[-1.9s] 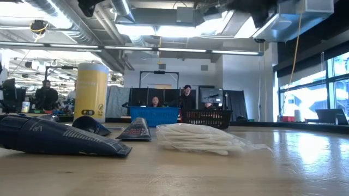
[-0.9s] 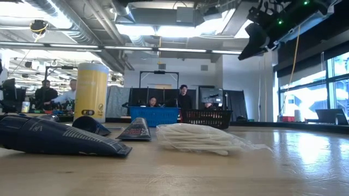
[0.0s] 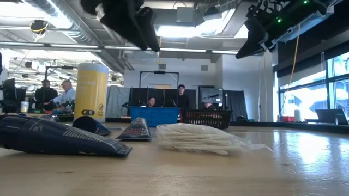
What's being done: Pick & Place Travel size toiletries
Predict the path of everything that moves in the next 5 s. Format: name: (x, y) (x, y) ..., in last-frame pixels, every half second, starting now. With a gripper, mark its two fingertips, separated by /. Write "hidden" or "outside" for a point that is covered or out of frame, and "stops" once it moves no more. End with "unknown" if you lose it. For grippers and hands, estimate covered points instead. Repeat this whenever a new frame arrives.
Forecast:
dark tube with red lettering: (136, 130) (136, 130) (136, 130) (136, 130) (137, 130) (138, 130) (139, 129) (142, 122) (158, 91) (174, 68) (175, 66)
robot's left gripper: (157, 51)/(145, 50) (148, 82)/(128, 86) (140, 107)/(116, 112) (151, 117)/(122, 124) (149, 129)/(123, 135) (144, 131)/(124, 135) (143, 132)/(125, 135) (142, 128)/(125, 131) (157, 94)/(146, 96) (177, 66)/(173, 67) (176, 68)/(176, 69)

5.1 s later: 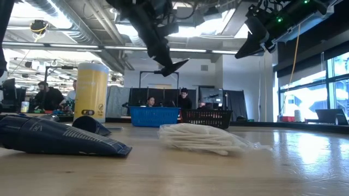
dark tube with red lettering: (174, 68) (165, 71) (160, 93) (159, 107) hidden hidden hidden hidden hidden hidden hidden
robot's left gripper: (174, 69)/(174, 71) (164, 73)/(166, 75) (160, 93)/(161, 96) (158, 106)/(159, 109) (155, 113)/(156, 116) (154, 113)/(155, 116) (153, 112)/(154, 116) (155, 110)/(154, 115) (164, 87)/(165, 89) (165, 47)/(167, 44) (158, 23)/(159, 17)
robot's right gripper: (236, 57)/(236, 57) (236, 57)/(236, 57) (236, 57)/(236, 57) (236, 57)/(236, 57) (236, 57)/(236, 57) (236, 57)/(236, 57) (235, 57)/(235, 57) (235, 57)/(235, 57) (234, 55)/(234, 55) (258, 37)/(258, 37) (282, 33)/(281, 34)

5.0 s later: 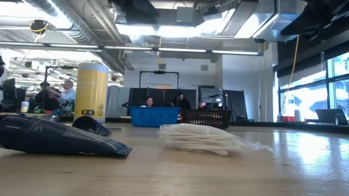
navy tube with round cap: (91, 127) (91, 127) (91, 127) (91, 127) (91, 127) (91, 127) (91, 127) (90, 127) (89, 127) (105, 121) (131, 110)
robot's left gripper: (158, 23)/(159, 17) (150, 21)/(149, 13) outside (136, 42)/(117, 41) (111, 84)/(88, 86) (111, 95)/(82, 101) (110, 109)/(75, 114) (109, 134)/(76, 139) (103, 137)/(79, 139) (104, 136)/(83, 139) (142, 115)/(126, 119)

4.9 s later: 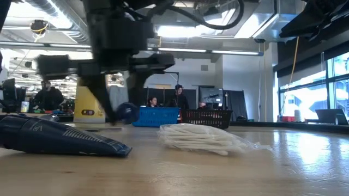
navy tube with round cap: (127, 113) (147, 97) (167, 82) (181, 70) (173, 76) (169, 81) (166, 94) (164, 108) hidden hidden hidden
robot's left gripper: (134, 120)/(115, 124) (171, 93)/(160, 99) (189, 73)/(184, 77) (187, 71)/(184, 74) (179, 76)/(178, 78) (173, 78)/(173, 78) (172, 87)/(173, 88) (165, 103)/(167, 104) (164, 110)/(166, 112) (164, 109)/(166, 112) (161, 103)/(162, 106)

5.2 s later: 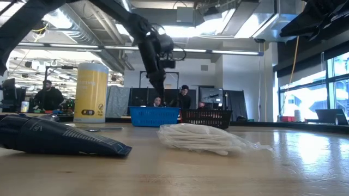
dark gray toiletry tube: (47, 122) (47, 122) (47, 122) (47, 122) (47, 122) (47, 122) (47, 122) (47, 122) (75, 107) (111, 89) (146, 71)
robot's left gripper: (162, 95)/(163, 96) (159, 77)/(158, 75) (145, 62)/(138, 57) (115, 47)/(95, 39) (70, 74)/(40, 68) (71, 101)/(40, 99) (60, 115)/(27, 112) (56, 134)/(25, 131) (56, 135)/(38, 133) (81, 118)/(66, 117) (144, 77)/(136, 78)

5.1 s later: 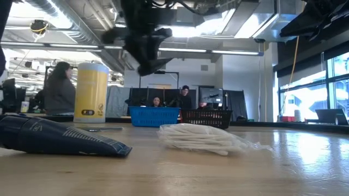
dark gray toiletry tube: (153, 67) (164, 65) (159, 74) (160, 83) hidden hidden hidden hidden hidden hidden hidden
robot's left gripper: (153, 71)/(147, 72) (163, 67)/(162, 69) (158, 78)/(158, 79) (161, 87)/(161, 87) (157, 105)/(157, 106) (157, 106)/(157, 108) (156, 100)/(155, 104) (156, 70)/(155, 71) (143, 44)/(138, 37) (139, 9)/outside (105, 33)/outside

